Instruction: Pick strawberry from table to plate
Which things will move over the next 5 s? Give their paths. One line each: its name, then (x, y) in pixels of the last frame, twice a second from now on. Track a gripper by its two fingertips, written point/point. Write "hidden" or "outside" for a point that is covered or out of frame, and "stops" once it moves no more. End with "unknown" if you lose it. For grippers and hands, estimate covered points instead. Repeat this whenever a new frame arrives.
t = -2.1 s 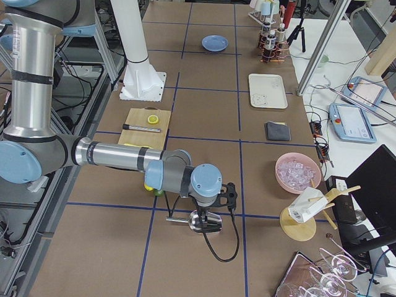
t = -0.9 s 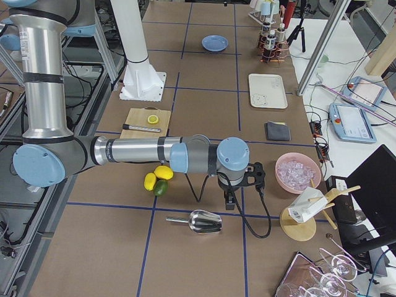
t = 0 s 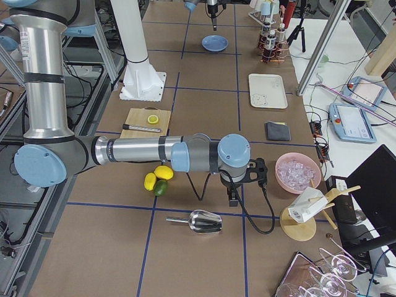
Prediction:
blue plate: (215, 43) (215, 43) (215, 43) (215, 43) (216, 44) (215, 59) (213, 74) (211, 82) (209, 86) stops
robot's left gripper: (213, 27)/(214, 32) (214, 34)/(215, 38) (215, 38)/(215, 39) (214, 37)/(214, 37) (220, 33)/(220, 33) (221, 47)/(221, 47) (208, 68)/(208, 68) (203, 76)/(203, 76) (204, 69)/(207, 71) (213, 51)/(218, 54) (215, 49)/(220, 53)
robot's right gripper: (230, 177)/(232, 200) (231, 176)/(233, 199) (231, 175)/(233, 198) (231, 173)/(234, 196) (231, 172)/(233, 194) (235, 158)/(235, 178) (228, 148)/(228, 166) (224, 143)/(224, 161) (218, 148)/(218, 165) (210, 157)/(211, 173) (210, 162)/(211, 177)

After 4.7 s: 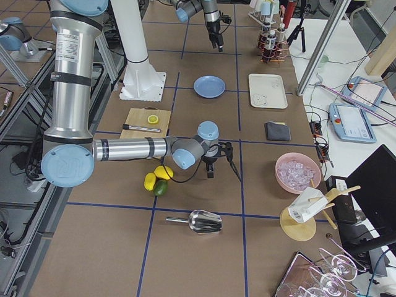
small red strawberry: hidden hidden hidden (210, 165) (211, 155) (212, 142) (211, 114) (211, 86) stops
robot's left gripper: (214, 50)/(220, 53) (215, 49)/(220, 53) (215, 49)/(220, 53) (215, 50)/(220, 53) (215, 50)/(220, 53) (216, 49)/(221, 52) (221, 42)/(225, 46) (228, 30)/(230, 36) (230, 25)/(232, 31) stops
robot's right gripper: (210, 160)/(211, 176) (209, 162)/(210, 177) (210, 162)/(212, 174) (211, 166)/(211, 172) (210, 163)/(211, 168) (215, 138)/(216, 144) (217, 99)/(217, 104) (212, 82)/(212, 85) (209, 83)/(209, 86) stops

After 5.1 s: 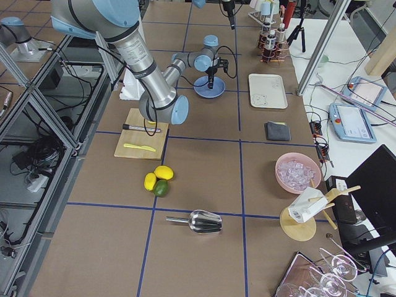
robot's left gripper: (231, 24)/(232, 30) (231, 24)/(232, 30) (231, 24)/(232, 30) (231, 23)/(232, 29) (236, 10)/(235, 17) outside/(232, 3) outside/(224, 1) outside outside stops
robot's right gripper: (211, 86)/(211, 89) (211, 86)/(211, 90) (211, 81)/(211, 89) (212, 78)/(212, 88) (219, 96)/(221, 107) (227, 135)/(234, 149) (213, 170)/(217, 189) (211, 178)/(213, 200) (209, 190)/(211, 213) (212, 191)/(214, 215) (213, 191)/(214, 215)

